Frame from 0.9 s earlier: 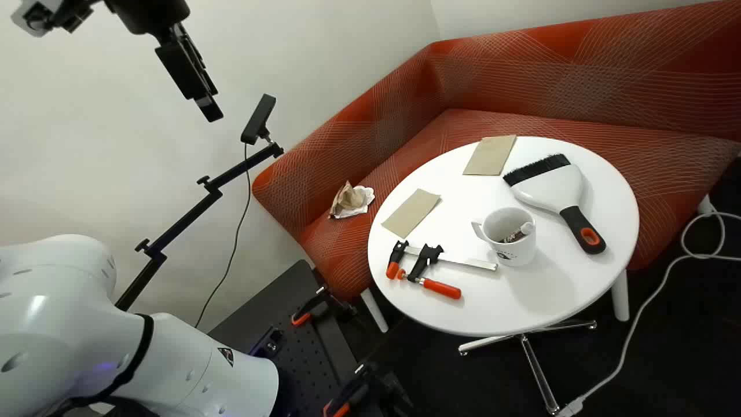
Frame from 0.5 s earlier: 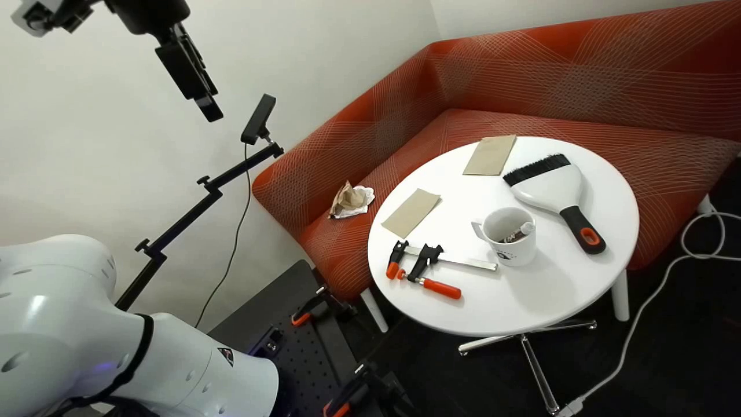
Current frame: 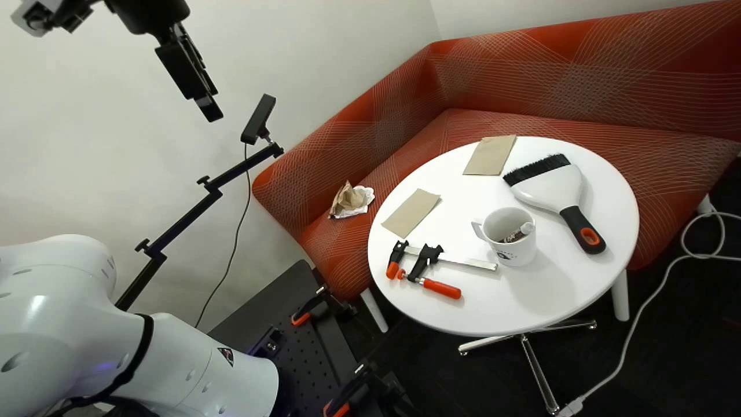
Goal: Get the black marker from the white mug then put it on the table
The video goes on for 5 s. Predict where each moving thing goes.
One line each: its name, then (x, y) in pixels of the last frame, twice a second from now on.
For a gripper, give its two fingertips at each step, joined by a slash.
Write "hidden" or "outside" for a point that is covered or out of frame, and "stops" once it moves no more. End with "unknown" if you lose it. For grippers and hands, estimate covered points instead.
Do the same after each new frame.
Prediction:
gripper: (220, 117)/(214, 95) (238, 109)/(232, 88) (325, 94)/(324, 65) (390, 128)/(401, 93) (409, 168)/(433, 131) (410, 171)/(434, 134) (429, 192)/(450, 159) (466, 213)/(483, 179) (484, 224)/(497, 196) (498, 226)/(503, 215) (505, 235)/(510, 222)

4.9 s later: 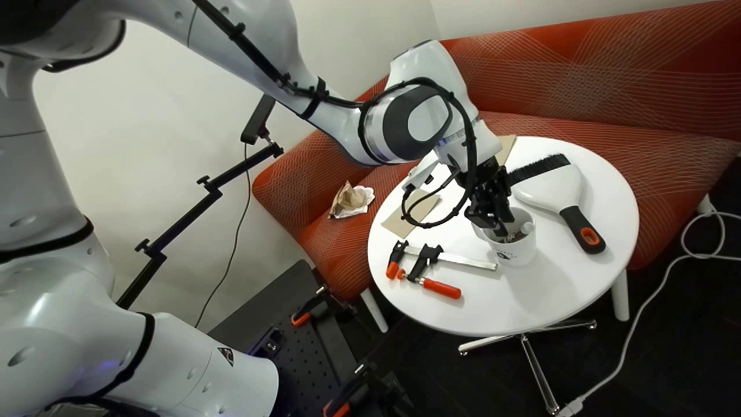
black marker: (515, 236) (515, 236) (518, 234) (508, 205) (481, 172) (438, 176) (414, 195) (417, 213) (425, 222) (433, 231) (439, 239)
gripper: (504, 234)/(509, 221) (513, 239)/(518, 227) (518, 239)/(520, 232) (513, 216)/(516, 209) (484, 173)/(487, 166) (436, 170)/(438, 165) (412, 198)/(413, 193) (420, 215)/(420, 211) (431, 221)/(431, 216) (435, 220)/(436, 204) (437, 216)/(439, 196)

